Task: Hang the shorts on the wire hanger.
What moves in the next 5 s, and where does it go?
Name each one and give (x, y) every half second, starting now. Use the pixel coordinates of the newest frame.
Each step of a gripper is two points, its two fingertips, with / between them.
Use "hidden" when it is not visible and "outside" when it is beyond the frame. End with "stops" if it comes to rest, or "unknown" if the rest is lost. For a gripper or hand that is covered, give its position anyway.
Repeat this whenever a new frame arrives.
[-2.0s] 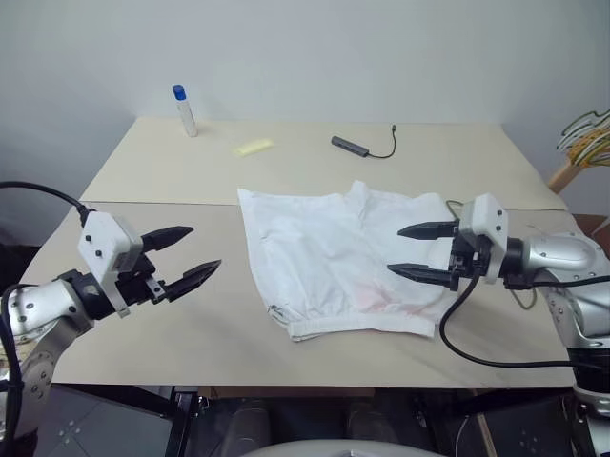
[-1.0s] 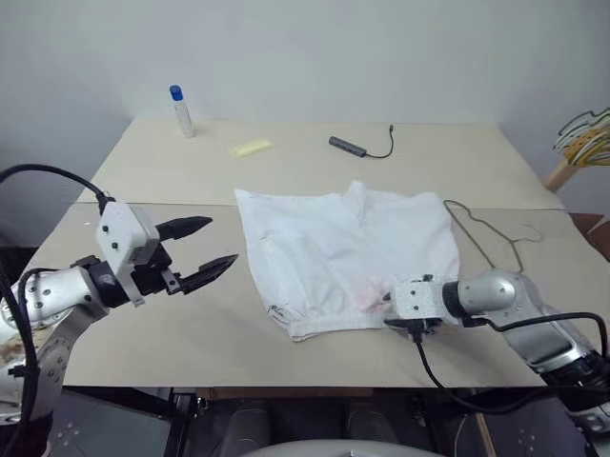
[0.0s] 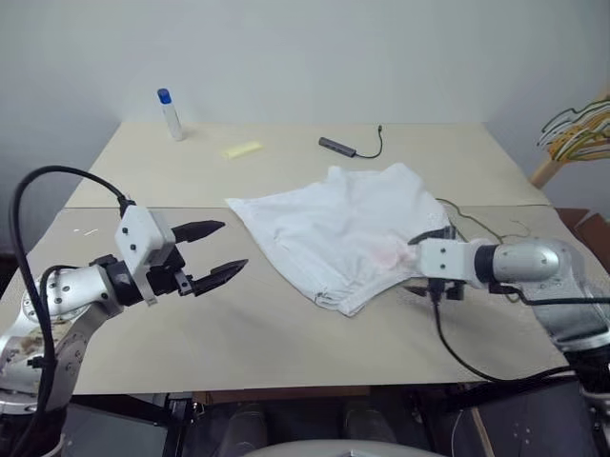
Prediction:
white shorts: (343, 234) (343, 234) (345, 230) (347, 225) (341, 228) (324, 234) (294, 253) (282, 220) (290, 56) (281, 177) (268, 252)
olive green wire hanger: (489, 244) (483, 242) (481, 241) (476, 239) (459, 232) (443, 225) (444, 225) (451, 226) (447, 220) (419, 214) (427, 221)
left gripper: (226, 224)/(249, 260) (230, 226)/(253, 262) (231, 230)/(254, 266) (237, 235)/(251, 270) (249, 243)/(251, 266) (248, 262)/(248, 268) (209, 314)/(208, 320) (193, 329)/(193, 335) outside (219, 210)/(218, 216) (202, 325)/(201, 332)
right gripper: (407, 243)/(402, 288) (338, 294)/(333, 325) (330, 290)/(327, 310) (354, 286)/(354, 292) (378, 285)/(379, 292) (379, 283)/(382, 291) (367, 279)/(371, 287) (368, 257)/(371, 264) outside (365, 208)/(367, 215) (347, 251)/(352, 258)

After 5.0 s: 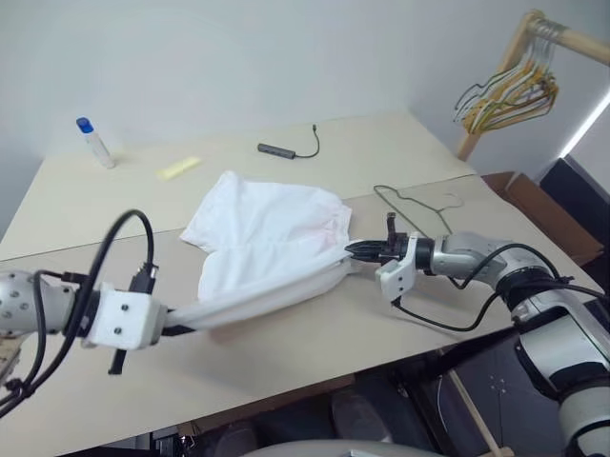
white shorts: (267, 250) (280, 275) (278, 287) (285, 304) (283, 305) (281, 306) (280, 305) (275, 305) stops
olive green wire hanger: (426, 221) (439, 224) (441, 225) (449, 227) (445, 225) (439, 225) (414, 216) (351, 188) (324, 168) (319, 162) (293, 204)
left gripper: (200, 322)/(199, 328) (233, 371)/(232, 377) (221, 305)/(217, 339) (265, 219)/(271, 248) (284, 214)/(291, 241) (283, 218)/(291, 246) (277, 202)/(287, 230) (258, 155)/(274, 183) (269, 198)/(277, 231) (273, 218)/(274, 225) (239, 237)/(239, 242)
right gripper: (344, 248)/(349, 255) (389, 292)/(391, 301) (432, 262)/(423, 303) (461, 245)/(447, 259) (465, 251)/(462, 258) (471, 255)/(471, 260) (462, 238)/(463, 243) (432, 185)/(434, 190) (416, 155)/(416, 161) (412, 150)/(412, 155) (425, 176)/(410, 225)

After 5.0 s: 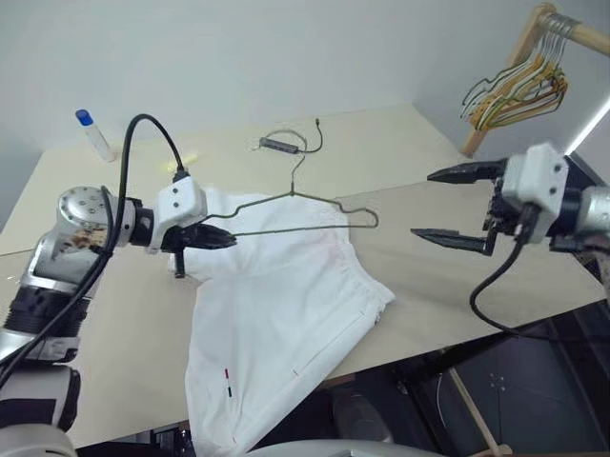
white shorts: (274, 305) (277, 304) (280, 303) (281, 303) (282, 303) (283, 303) (284, 303) (290, 302) (305, 282) (291, 294) (282, 297)
olive green wire hanger: (291, 207) (302, 204) (313, 202) (392, 198) (445, 252) (431, 253) (407, 246) (393, 235) (390, 182) (332, 201) (327, 195)
left gripper: (236, 238)/(236, 243) (245, 231)/(246, 243) (253, 224)/(255, 243) (222, 189)/(235, 228) (239, 209)/(256, 253) (240, 212)/(256, 256) (239, 212)/(255, 256) (234, 212)/(252, 257) (226, 180)/(246, 228) (270, 176)/(271, 221) (274, 224)/(274, 229)
right gripper: (426, 178)/(410, 230) (403, 204)/(393, 238) (381, 229)/(376, 245) (415, 255)/(413, 260) (441, 317)/(441, 321) (427, 311)/(427, 314) (416, 297)/(416, 301) (403, 284)/(403, 288) (417, 232)/(417, 236) (383, 232)/(382, 237) (390, 229)/(385, 238)

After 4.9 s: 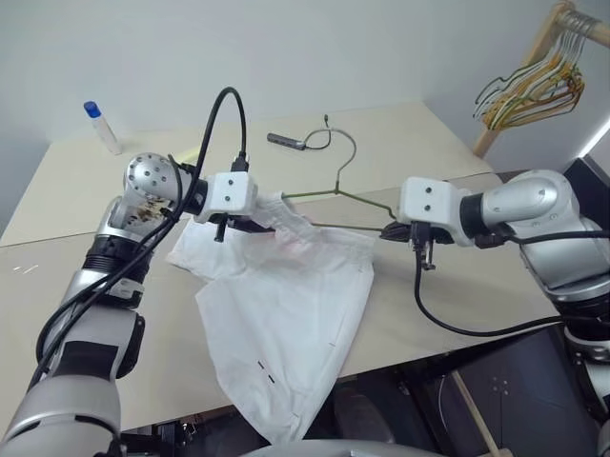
white shorts: (282, 297) (281, 295) (278, 293) (277, 292) (296, 290) (307, 288) (316, 281) (321, 276) (323, 275) (322, 277) (320, 280)
olive green wire hanger: (327, 199) (326, 181) (323, 169) (319, 169) (294, 194) (286, 221) (301, 210) (311, 199) (316, 196) (318, 199) (319, 205)
left gripper: (274, 226)/(274, 230) (270, 217)/(270, 222) (265, 213)/(265, 216) (263, 213)/(263, 217) (244, 230)/(244, 234) (231, 243)/(231, 247) (249, 233)/(249, 237) (256, 226)/(256, 230) (260, 224)/(260, 228) (263, 226)/(263, 229) (266, 228)/(266, 231)
right gripper: (380, 233)/(379, 238) (427, 210)/(409, 236) (417, 225)/(398, 247) (362, 235)/(359, 243) (379, 228)/(380, 233) (388, 223)/(389, 228) (383, 226)/(368, 252) (413, 196)/(393, 235) (413, 186)/(399, 222) (385, 194)/(380, 228) (372, 213)/(365, 248)

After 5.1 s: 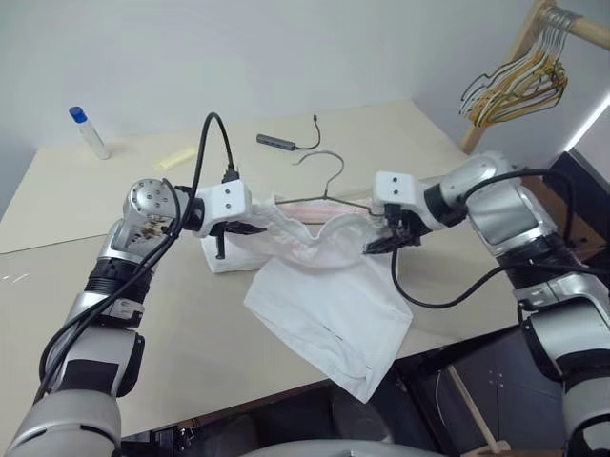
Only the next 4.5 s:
white shorts: (320, 281) (320, 288) (342, 274) (370, 255) (494, 227) (558, 227) (562, 249) (562, 254) (566, 261) (564, 259)
olive green wire hanger: (319, 206) (326, 215) (390, 208) (465, 202) (602, 181) hidden hidden hidden hidden hidden
left gripper: (267, 228)/(267, 231) (274, 235)/(274, 238) (273, 159)/(288, 180) (270, 64)/(304, 106) (295, 69)/(330, 103) (289, 78)/(323, 113) (293, 79)/(327, 116) (295, 81)/(330, 120) (298, 75)/(332, 116) (317, 70)/(353, 124)
right gripper: (370, 217)/(362, 252) (364, 243)/(362, 248) (398, 252)/(397, 257) (437, 255)/(439, 261) (545, 227)/(544, 233) outside outside outside outside outside

